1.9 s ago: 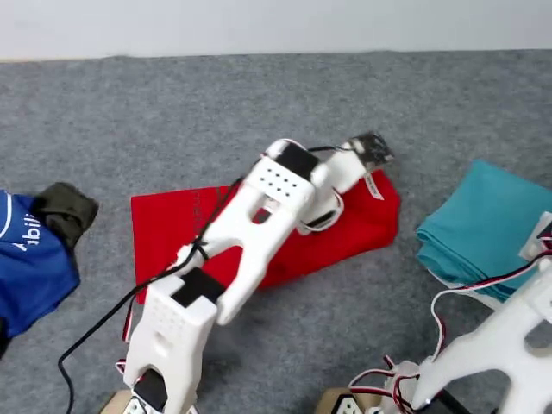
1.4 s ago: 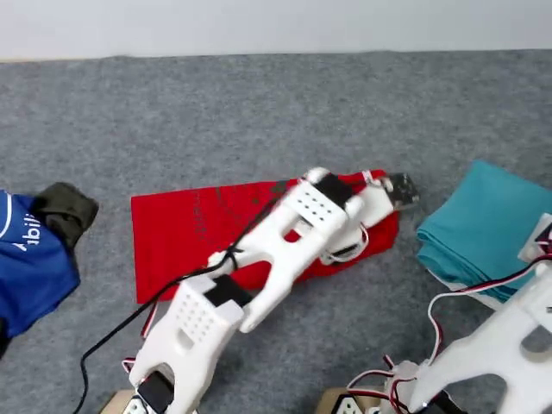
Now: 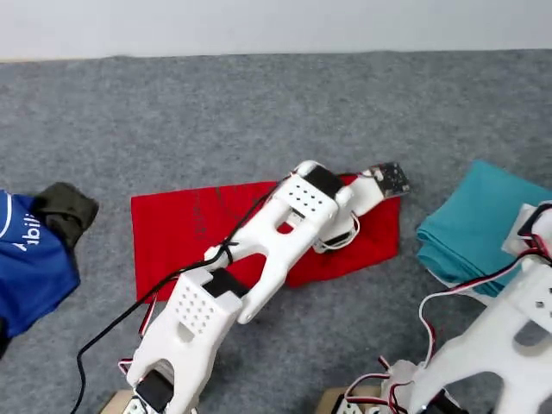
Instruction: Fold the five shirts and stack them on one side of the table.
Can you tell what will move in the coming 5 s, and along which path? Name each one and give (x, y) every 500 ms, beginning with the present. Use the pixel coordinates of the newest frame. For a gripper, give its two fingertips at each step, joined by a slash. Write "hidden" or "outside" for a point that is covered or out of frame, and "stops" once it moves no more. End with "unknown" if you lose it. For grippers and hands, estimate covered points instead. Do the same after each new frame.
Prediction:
left gripper: (309, 242)/(315, 248) (332, 229)/(338, 235) (335, 225)/(341, 231) (328, 221)/(334, 227) (335, 227)/(341, 233) (337, 229)/(343, 235) (332, 222)/(338, 228) (353, 255)/(358, 261) (340, 241)/(346, 247) (333, 232)/(339, 238) (350, 245)/(356, 251)
right gripper: (515, 262)/(523, 267) (515, 262)/(523, 267) (515, 262)/(523, 267) (508, 266)/(516, 271) (493, 281)/(501, 285) (485, 291)/(493, 295) stops

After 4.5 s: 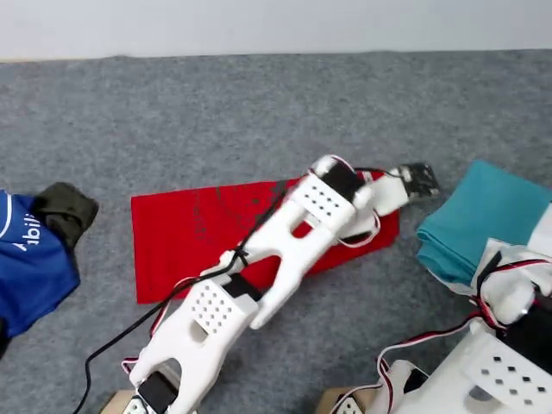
left gripper: (333, 232)/(339, 238) (350, 245)/(356, 251) (334, 226)/(340, 233) (317, 218)/(323, 224) (299, 201)/(305, 207) (246, 186)/(253, 191) (163, 181)/(171, 182) (121, 195)/(130, 194) stops
right gripper: (484, 294)/(492, 298) (484, 294)/(492, 298) (484, 294)/(492, 298) (484, 293)/(492, 298) (470, 288)/(478, 291) (417, 271)/(425, 272) (346, 256)/(355, 254) (311, 258)/(319, 255) (316, 262)/(323, 258) (313, 250)/(320, 247) (300, 235)/(308, 232)

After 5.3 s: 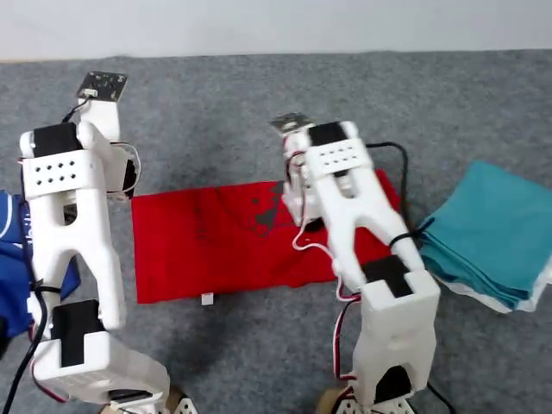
left gripper: (121, 198)/(129, 197) (121, 198)/(129, 197) (121, 198)/(129, 197) (121, 198)/(129, 197) (121, 198)/(129, 197) (121, 198)/(129, 197) (111, 201)/(120, 199) (75, 208)/(84, 206) (58, 211)/(67, 209) stops
right gripper: (311, 236)/(319, 234) (333, 237)/(341, 235) (355, 239)/(363, 237) (377, 240)/(385, 239) (365, 229)/(372, 228) (365, 223)/(373, 223) (351, 234)/(359, 232) (328, 235)/(336, 233) (301, 237)/(309, 234) (293, 239)/(301, 235) (290, 236)/(297, 233)

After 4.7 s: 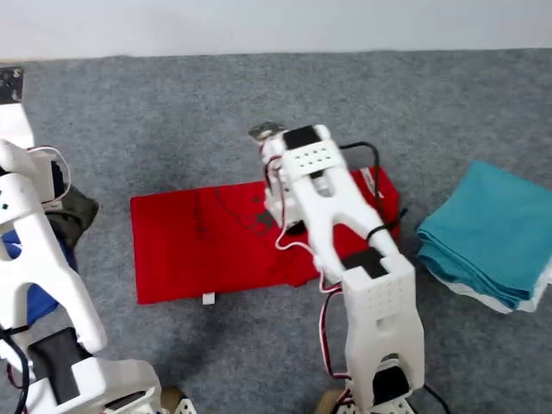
left gripper: (58, 211)/(66, 209) (59, 213)/(68, 210) (60, 214)/(69, 211) (60, 213)/(68, 210) (60, 213)/(68, 210) (61, 212)/(70, 210) (68, 213)/(78, 211) (75, 214)/(87, 212) (101, 230)/(129, 231) (128, 254)/(159, 255) (148, 252)/(171, 253)
right gripper: (296, 239)/(304, 235) (285, 234)/(293, 231) (280, 231)/(288, 228) (294, 237)/(302, 235) (291, 246)/(299, 243) (277, 238)/(285, 234) (287, 223)/(294, 220) (296, 208)/(304, 205) (344, 179)/(352, 177) (407, 166)/(416, 166) (438, 168)/(447, 170)

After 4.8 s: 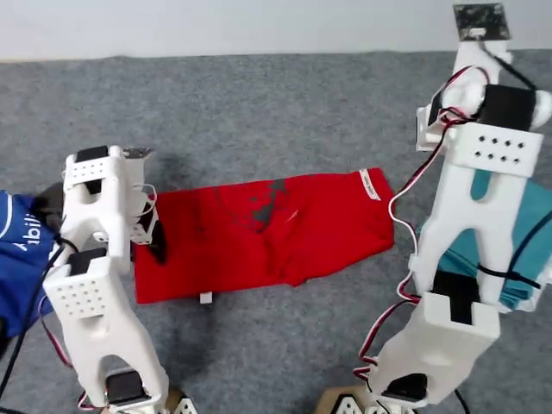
red shirt: (257, 232) (259, 229) (261, 227) (274, 227) (292, 228) (292, 228) (292, 228) (292, 228) (292, 228) (295, 230) (296, 231)
left gripper: (135, 261)/(162, 263) (167, 237)/(185, 239) (198, 213)/(207, 215) (258, 208)/(264, 211) (317, 212)/(326, 219) (280, 205)/(302, 220) (180, 219)/(196, 224) (100, 232)/(111, 230) (103, 245)/(113, 244) stops
right gripper: (428, 166)/(436, 167) (454, 172)/(463, 174) (481, 178)/(489, 181) (512, 192)/(520, 196) (533, 205)/(541, 209) (485, 192)/(493, 195) (381, 190)/(389, 190) (297, 196)/(305, 194) (295, 235)/(303, 232) (322, 238)/(330, 235) (329, 233)/(337, 230)

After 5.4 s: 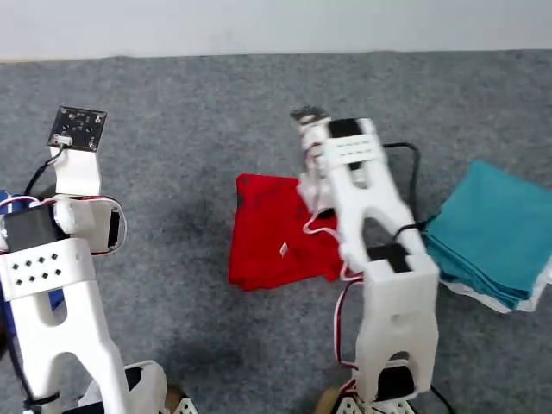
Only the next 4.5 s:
right gripper: (324, 224)/(332, 222) (347, 206)/(354, 204) (325, 221)/(333, 219) (314, 243)/(321, 240) (326, 267)/(334, 264) (319, 264)/(327, 261) (326, 249)/(333, 247) (336, 210)/(344, 208) (340, 194)/(350, 192) (348, 194)/(359, 193)

